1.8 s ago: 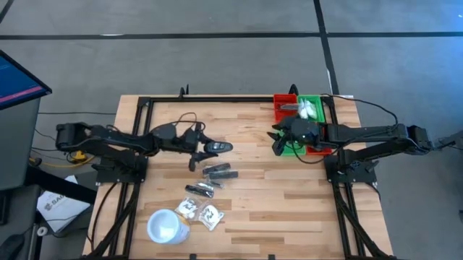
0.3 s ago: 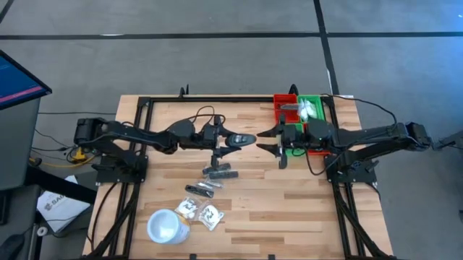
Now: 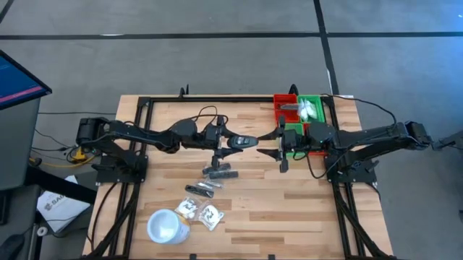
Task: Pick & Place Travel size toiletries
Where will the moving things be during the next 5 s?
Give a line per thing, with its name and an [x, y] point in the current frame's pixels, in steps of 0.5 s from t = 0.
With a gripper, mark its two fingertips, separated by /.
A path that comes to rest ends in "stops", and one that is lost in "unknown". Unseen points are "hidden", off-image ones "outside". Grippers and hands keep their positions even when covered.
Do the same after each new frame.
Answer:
dark gray deodorant stick: [243, 142] [243, 143] [243, 143] [243, 144] [242, 144] [242, 144] [247, 142] [259, 137] [272, 135] [286, 135] [296, 135]
robot's right gripper: [257, 149]/[256, 139] [252, 149]/[253, 135] [244, 148]/[245, 133] [236, 149]/[237, 135] [231, 149]/[231, 137] [231, 149]/[231, 138] [233, 148]/[234, 136] [244, 145]/[245, 134] [261, 137]/[264, 128] [276, 134]/[280, 127] [289, 133]/[296, 127]

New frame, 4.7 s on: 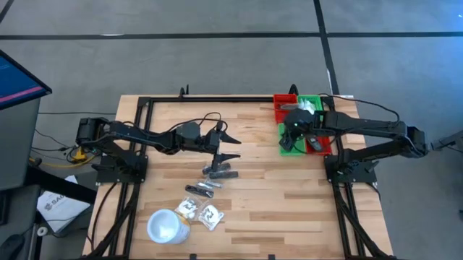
dark gray deodorant stick: [292, 136] [300, 135] [308, 134] [313, 134] stops
robot's left gripper: [241, 144]/[240, 156] [241, 144]/[240, 156] [241, 144]/[240, 156] [241, 144]/[240, 156] [241, 144]/[240, 156] [241, 144]/[240, 156] [239, 148]/[238, 159] [226, 158]/[225, 167] [212, 160]/[213, 168] [207, 163]/[208, 170] [201, 167]/[202, 173]
robot's right gripper: [283, 135]/[288, 128] [294, 133]/[301, 128] [306, 131]/[313, 127] [313, 131]/[321, 127] [313, 131]/[322, 127] [314, 130]/[321, 127] [297, 130]/[302, 127] [280, 134]/[284, 130] [274, 140]/[278, 135] stops

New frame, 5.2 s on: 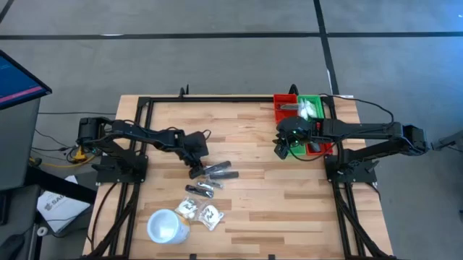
black comb in plastic wrapper: [217, 168] [218, 168] [218, 168] [221, 168] [224, 160] [227, 150] [230, 146] [233, 144] [240, 146] [245, 148] [245, 146]
silver nail clipper: [212, 167] [213, 166] [214, 165] [222, 160] stops
silver nail clipper: [211, 173] [211, 173] [213, 172] [218, 166] stops
robot's left gripper: [203, 167]/[204, 173] [206, 166]/[207, 172] [206, 168]/[207, 173] [208, 170]/[208, 170] [211, 166]/[211, 166] [214, 154]/[214, 154] [219, 151]/[219, 151] [222, 150]/[222, 150] [230, 151]/[230, 151] stops
robot's right gripper: [273, 141]/[276, 136] [273, 141]/[276, 136] [273, 141]/[276, 136] [273, 141]/[276, 136] [273, 141]/[276, 136] [263, 140]/[265, 136] [256, 143]/[257, 138] [255, 145]/[255, 139] [252, 146]/[252, 140] [244, 146]/[245, 143] [245, 145]/[245, 145]

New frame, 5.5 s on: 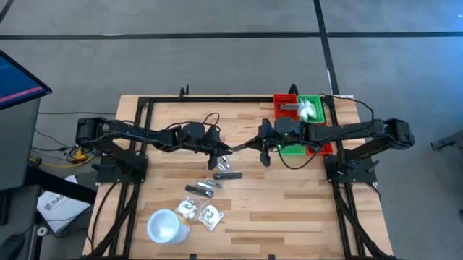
black comb in plastic wrapper: [245, 145] [256, 135] [274, 119] [286, 110] [290, 109] [288, 111] [286, 112] [286, 112] [286, 112] hidden [286, 112]
robot's left gripper: [232, 150]/[232, 153] [230, 148]/[230, 152] [230, 149]/[230, 153] [230, 150]/[230, 154] [230, 150]/[230, 154] [230, 150]/[230, 154] [230, 150]/[230, 154] [230, 150]/[230, 154] [229, 151]/[229, 155] [221, 161]/[221, 165] [222, 150]/[221, 158]
robot's right gripper: [245, 144]/[245, 144] [253, 137]/[253, 137] [272, 119]/[272, 119] [284, 107]/[284, 107] [290, 104]/[290, 104] [283, 105]/[284, 105] [283, 106]/[285, 105] [283, 104]/[285, 103] [276, 111]/[278, 110] [264, 125]/[266, 123] [260, 139]/[261, 137]

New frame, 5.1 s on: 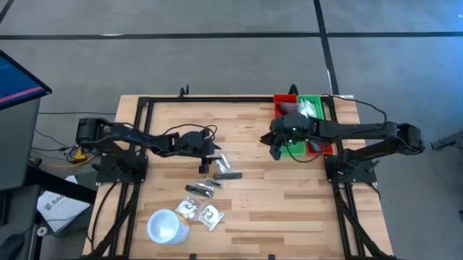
silver nail clipper: [225, 161] [225, 161] [225, 161] [225, 161] [226, 161] [228, 160] [229, 157] [231, 155] [234, 151] [236, 149] [238, 149]
robot's left gripper: [221, 149]/[221, 157] [224, 150]/[224, 158] [225, 153]/[223, 160] [224, 152]/[223, 159] [228, 156]/[226, 162] [225, 160]/[225, 162] [227, 156]/[226, 158] [229, 155]/[229, 157] [233, 148]/[233, 151] [235, 147]/[235, 149] [238, 148]/[238, 150]
robot's right gripper: [260, 141]/[261, 139] [264, 153]/[264, 151] [265, 156]/[265, 154] [265, 156]/[265, 154] [265, 156]/[265, 154] [265, 156]/[265, 154] [265, 156]/[265, 154] [264, 156]/[264, 153] [253, 155]/[253, 152] [249, 154]/[249, 147] [248, 153]/[248, 142]

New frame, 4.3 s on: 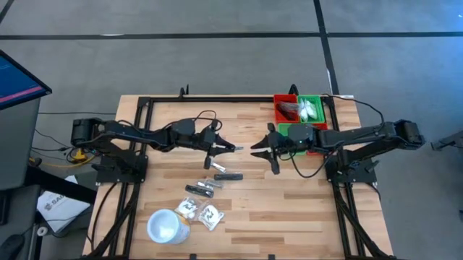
silver nail clipper: [235, 149] [237, 149] [241, 148] [249, 148] [250, 148] [250, 148] [262, 146] [276, 144] [287, 143] [293, 144] [293, 148]
robot's left gripper: [234, 147]/[234, 150] [236, 148]/[236, 150] [241, 147]/[241, 149] [249, 147]/[249, 149] [249, 146]/[249, 149] [249, 146]/[249, 150] [248, 145]/[248, 150] [229, 147]/[229, 155] [223, 152]/[223, 159] [223, 156]/[222, 163] [222, 158]/[222, 165]
robot's right gripper: [250, 154]/[250, 149] [249, 153]/[248, 144] [248, 152]/[248, 142] [248, 151]/[248, 143] [248, 148]/[248, 146] [248, 149]/[248, 147] [249, 148]/[249, 146] [263, 140]/[264, 138] [283, 139]/[284, 138] [289, 141]/[290, 139] [287, 142]/[288, 140]

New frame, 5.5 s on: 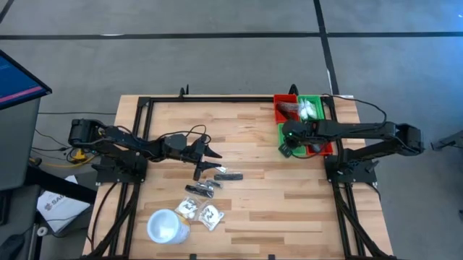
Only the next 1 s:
robot's right gripper: [287, 139]/[289, 138] [286, 139]/[292, 134] [275, 141]/[280, 134]

